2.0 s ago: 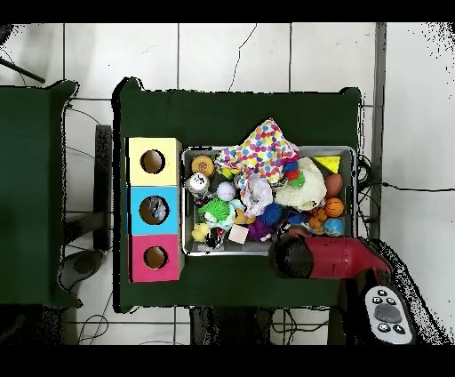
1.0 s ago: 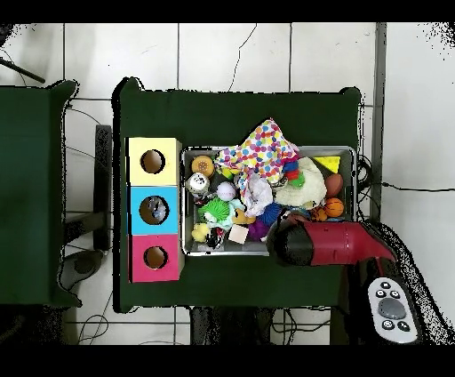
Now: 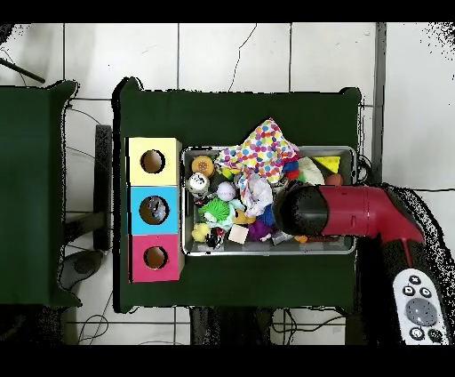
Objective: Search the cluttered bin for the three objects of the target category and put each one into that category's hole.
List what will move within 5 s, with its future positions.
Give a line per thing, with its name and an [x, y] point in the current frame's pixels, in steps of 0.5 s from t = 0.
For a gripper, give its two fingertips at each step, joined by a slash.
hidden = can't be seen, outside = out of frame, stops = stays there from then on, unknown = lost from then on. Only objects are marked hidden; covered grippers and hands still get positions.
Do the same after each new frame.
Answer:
blue spiky ball: hidden hidden [308, 181] [310, 178] [319, 164] stops
gripper: [313, 192]/[313, 192] [320, 183]/[320, 183] [321, 179]/[322, 179] [314, 176]/[330, 183] [316, 178]/[331, 184] [308, 172]/[324, 177] [289, 174]/[305, 177] [291, 197]/[306, 200] [298, 211]/[313, 214] [286, 218]/[300, 220] [281, 223]/[295, 224]

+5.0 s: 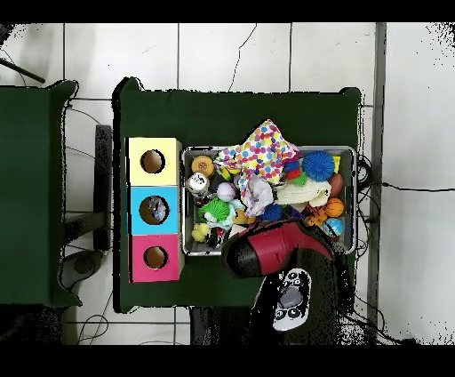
gripper: [281, 222]/[295, 224] [283, 225]/[297, 226] [283, 224]/[297, 226] [284, 222]/[297, 224] [284, 221]/[298, 223] [277, 217]/[290, 219] [260, 212]/[273, 211] [264, 207]/[277, 207] [278, 201]/[292, 203] [278, 199]/[291, 200] [278, 195]/[279, 195]

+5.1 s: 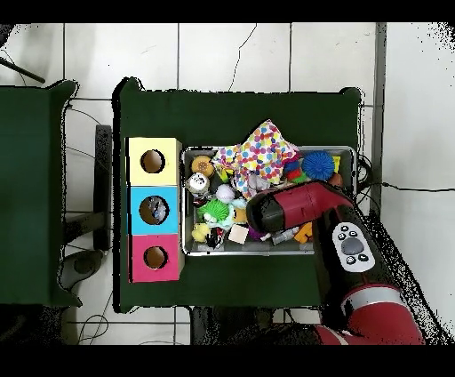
gripper: [277, 193]/[278, 193] [273, 189]/[273, 189] [272, 191]/[272, 191] [273, 191]/[273, 191] [289, 191]/[289, 191] [315, 196]/[315, 196] [316, 192]/[316, 192] [312, 189]/[313, 189] [311, 187]/[311, 187] [316, 188]/[317, 188] [315, 180]/[315, 180]

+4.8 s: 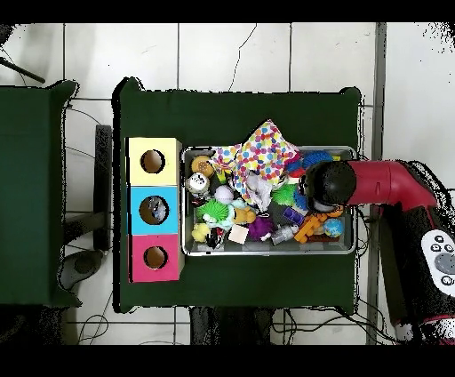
blue spiky ball: [306, 196] [302, 192] [303, 191] [308, 192] [308, 192] [308, 191] [311, 188] [311, 189] [305, 193] [299, 196] [299, 196]
gripper: [319, 186]/[319, 186] [310, 175]/[310, 175] [315, 177]/[315, 177] [322, 179]/[322, 179] [322, 180]/[322, 180] [321, 180]/[321, 180] [324, 175]/[324, 175] [325, 171]/[328, 172] [320, 170]/[334, 172] [318, 166]/[333, 167] [286, 155]/[302, 153]

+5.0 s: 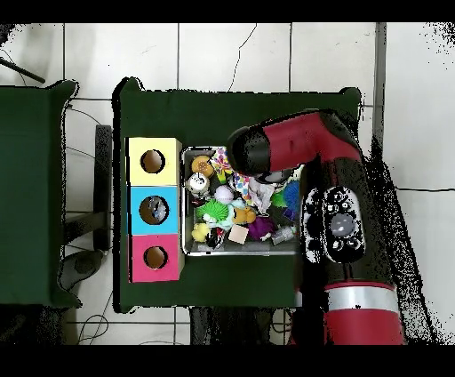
polka-dot cloth: hidden hidden [264, 152] [264, 152] [264, 152] [264, 152] [264, 152] [264, 152] [264, 146] stops
gripper: [286, 155]/[302, 153] [261, 153]/[275, 149] [275, 157]/[290, 154] [287, 171]/[301, 168] [274, 177]/[286, 172] [265, 182]/[276, 176] [259, 179]/[271, 175] [259, 157]/[272, 155] [259, 128]/[273, 128] [261, 122]/[261, 122] [262, 117]/[262, 117]

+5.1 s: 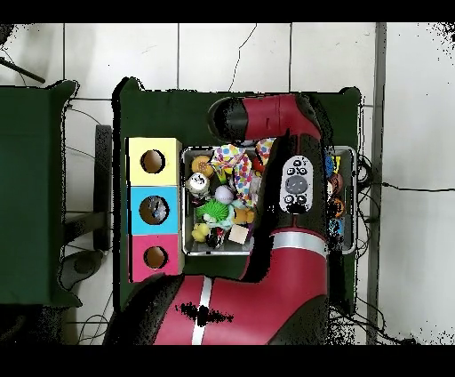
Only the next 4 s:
polka-dot cloth: [263, 143] [259, 137] [256, 128] [254, 120] hidden [306, 130] [291, 137] hidden hidden
gripper: [263, 116]/[263, 116] [265, 121]/[265, 121] [271, 110]/[271, 110] [273, 97]/[273, 97] [294, 91]/[294, 91] [321, 104]/[321, 104] [311, 114]/[311, 114] [299, 125]/[299, 125] [314, 126]/[314, 126]

